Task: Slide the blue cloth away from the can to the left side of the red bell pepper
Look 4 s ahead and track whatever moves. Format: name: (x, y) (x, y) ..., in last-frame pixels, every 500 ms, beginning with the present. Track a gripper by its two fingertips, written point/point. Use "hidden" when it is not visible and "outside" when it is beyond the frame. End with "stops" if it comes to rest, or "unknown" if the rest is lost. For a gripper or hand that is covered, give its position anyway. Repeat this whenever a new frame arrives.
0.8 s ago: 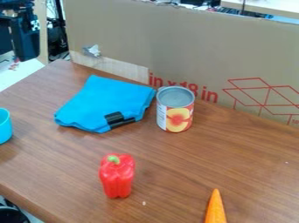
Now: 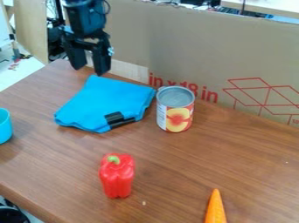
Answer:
blue cloth with black clip: (107, 103) (107, 105) (107, 107) (102, 115) (75, 142) (68, 150) (70, 148) (70, 147) (71, 146)
robot gripper: (79, 68)/(102, 74) (84, 81)/(106, 87) (89, 93)/(110, 100) (89, 108)/(110, 115) (62, 133)/(85, 141) (57, 138)/(81, 144) (49, 116)/(75, 122) (37, 90)/(64, 98) (25, 63)/(53, 74)

